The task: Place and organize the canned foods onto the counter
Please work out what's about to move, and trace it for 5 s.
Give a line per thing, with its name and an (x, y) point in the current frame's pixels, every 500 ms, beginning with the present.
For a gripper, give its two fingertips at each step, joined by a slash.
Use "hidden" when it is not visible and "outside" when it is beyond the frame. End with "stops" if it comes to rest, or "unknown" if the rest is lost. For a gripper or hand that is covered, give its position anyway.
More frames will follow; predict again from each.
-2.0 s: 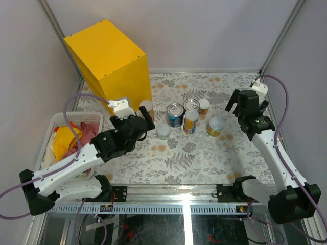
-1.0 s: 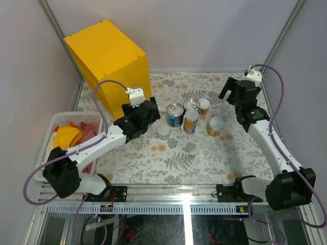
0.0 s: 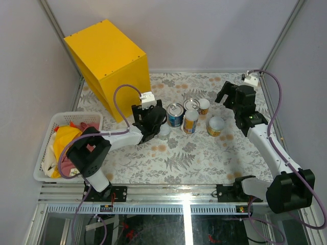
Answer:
robot's left gripper: (138, 111)/(154, 107) (142, 108)/(152, 107) (142, 101)/(153, 100) (139, 71)/(154, 69) (128, 46)/(144, 44) (102, 35)/(116, 29) (88, 39)/(101, 33) (83, 43)/(95, 36) (88, 45)/(106, 36) (88, 46)/(107, 34) (77, 65)/(95, 48)
robot's right gripper: (219, 94)/(235, 99) (217, 97)/(233, 101) (218, 96)/(234, 101) (221, 88)/(238, 93) (218, 79)/(235, 84) (213, 70)/(229, 74) (206, 66)/(222, 70) (202, 68)/(218, 71) (199, 69)/(215, 72) stops

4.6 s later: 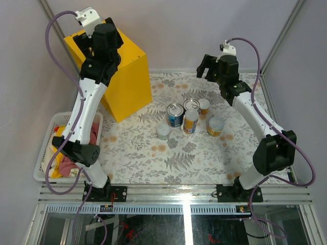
yellow shelf cabinet: (111, 71) (111, 71) (111, 71) (111, 71) (111, 71) (111, 71) (112, 71) (114, 71) (117, 72) (123, 73) (131, 76)
tall colorful can with spoon: hidden hidden (100, 46) (100, 46) (100, 46) (101, 46) (102, 45) (105, 45) (112, 44) (125, 46) (141, 49)
robot's left gripper: (86, 46)/(106, 34) (77, 69)/(96, 53) (96, 101)/(113, 87) (99, 104)/(116, 94) (95, 95)/(113, 87) (99, 89)/(117, 84) (105, 85)/(120, 82) (110, 83)/(122, 82) (122, 83)/(130, 83) (137, 84)/(142, 85) (158, 89)/(161, 90)

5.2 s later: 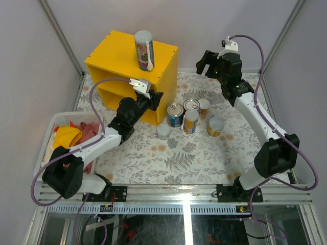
yellow shelf cabinet: (134, 77) (139, 78) (146, 80) (152, 82) (158, 84) (164, 86) stops
tall colorful can with spoon: (145, 51) (151, 53) (160, 56) (168, 59) (174, 61) (179, 63) (175, 57) (167, 47) (158, 41) (152, 40) (152, 40)
tall orange can with spoon: (191, 121) (192, 122) (197, 125) (203, 127) (208, 130) (213, 134) stops
blue pull-tab can: (175, 115) (178, 117) (183, 120) (188, 123) (193, 126) (198, 128) stops
blue pull-tab can: (191, 109) (193, 109) (194, 109) (196, 110) (201, 112) (207, 115) stops
small orange white-lidded can: (203, 106) (204, 106) (205, 105) (206, 105) (208, 106) (210, 107) stops
robot's left gripper: (161, 91)/(164, 92) (168, 95)/(170, 96) (176, 98)/(178, 100) (181, 102)/(184, 104) (187, 105)/(190, 107) (192, 108)/(194, 110) (193, 109)/(200, 116) (186, 112)/(200, 124) (170, 110)/(187, 118) (163, 109)/(181, 115) (158, 101)/(178, 106)
robot's right gripper: (197, 64)/(213, 66) (191, 63)/(206, 62) (181, 64)/(194, 57) (172, 67)/(183, 56) (170, 68)/(182, 58) (170, 68)/(183, 59) (168, 63)/(180, 56) (159, 51)/(169, 44) (150, 44)/(160, 38) (141, 47)/(155, 39) (145, 51)/(159, 44)

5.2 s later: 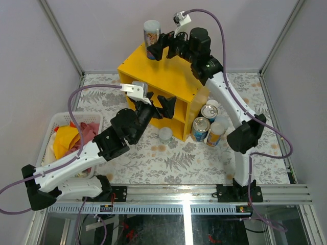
tall colorful can with spoon: (152, 40) (152, 40) (152, 40) (152, 40) (152, 40) (151, 38) (148, 36) stops
robot's left gripper: (155, 93)/(176, 97) (152, 76)/(174, 78) (145, 58)/(163, 57) (147, 51)/(165, 50) (142, 49)/(157, 47) (142, 46)/(155, 45) (138, 43)/(151, 42) (136, 48)/(155, 46) (144, 56)/(164, 59) (184, 118)/(199, 134) (201, 144)/(216, 161)
robot's right gripper: (148, 48)/(162, 41) (162, 51)/(178, 44) (181, 44)/(197, 39) (182, 46)/(198, 42) (183, 47)/(200, 41) (184, 47)/(201, 42) (183, 47)/(200, 42) (182, 49)/(199, 43) (194, 56)/(215, 53) (214, 67)/(236, 71) (242, 58)/(263, 67)

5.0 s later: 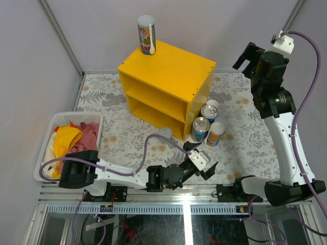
tall orange can with spoon: (215, 134) (215, 134) (215, 134) (215, 134) (215, 134) (216, 134) (216, 134) (216, 134) (216, 135) (218, 140) (218, 147)
robot's left gripper: (202, 144)/(217, 161) (201, 141)/(217, 154) (203, 135)/(220, 144) (205, 128)/(222, 136) (209, 124)/(227, 132) (210, 122)/(227, 129) (209, 119)/(227, 125) (210, 121)/(227, 127) (213, 122)/(224, 127) (216, 128)/(227, 134) (217, 132)/(227, 141)
robot's right gripper: (242, 57)/(263, 66) (249, 48)/(270, 58) (245, 51)/(266, 60) (243, 48)/(263, 58) (242, 47)/(263, 56) (240, 45)/(260, 54) (236, 45)/(256, 54) (236, 44)/(256, 52) (237, 44)/(257, 52) (237, 44)/(257, 52) (239, 43)/(260, 52)

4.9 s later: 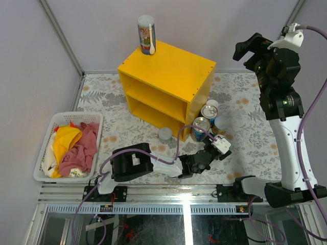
tall orange can with spoon: (219, 146) (218, 150) (216, 144) hidden (161, 66) hidden hidden hidden hidden hidden hidden
robot's left gripper: (217, 132)/(226, 141) (221, 135)/(231, 146) (214, 132)/(227, 143) (200, 96)/(218, 103) (152, 51)/(170, 48) (137, 33)/(153, 28) (125, 33)/(139, 28) (120, 32)/(134, 27) (121, 32)/(135, 27) (120, 33)/(134, 28) (119, 35)/(133, 30)
robot's right gripper: (239, 43)/(259, 52) (241, 44)/(262, 52) (243, 43)/(264, 51) (242, 36)/(263, 44) (235, 32)/(255, 40) (231, 29)/(250, 37) (227, 25)/(246, 33) (223, 27)/(240, 34) (221, 26)/(239, 34) (218, 26)/(237, 34) (217, 27)/(235, 34)

